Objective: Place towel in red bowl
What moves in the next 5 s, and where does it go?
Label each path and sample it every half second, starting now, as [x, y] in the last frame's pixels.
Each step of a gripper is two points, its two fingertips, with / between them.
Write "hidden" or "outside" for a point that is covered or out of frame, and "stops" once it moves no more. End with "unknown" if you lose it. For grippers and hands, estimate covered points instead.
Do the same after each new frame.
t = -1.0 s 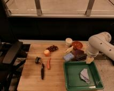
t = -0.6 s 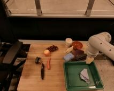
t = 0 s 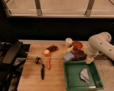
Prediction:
light lavender towel: [85, 76] [85, 76] [85, 76] [85, 76] [85, 76] [85, 76] [85, 76] [85, 77] [85, 76] [86, 67] [87, 55]
robot's right gripper: [87, 64]/[84, 54] [87, 64]/[84, 54] [87, 64]/[84, 54] [88, 67]/[85, 56] [88, 74]/[85, 62] [86, 77]/[83, 66] [85, 79]/[82, 69] [84, 78]/[82, 71] [83, 74]/[83, 73] [86, 68]/[86, 67] [87, 55]/[87, 54]

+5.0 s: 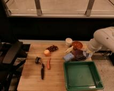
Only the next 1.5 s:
light lavender towel: [87, 55] [83, 44] [80, 37] [79, 36]
robot's right gripper: [87, 55]/[87, 54] [82, 41]/[82, 40] [78, 35]/[78, 35] [79, 40]/[77, 34]

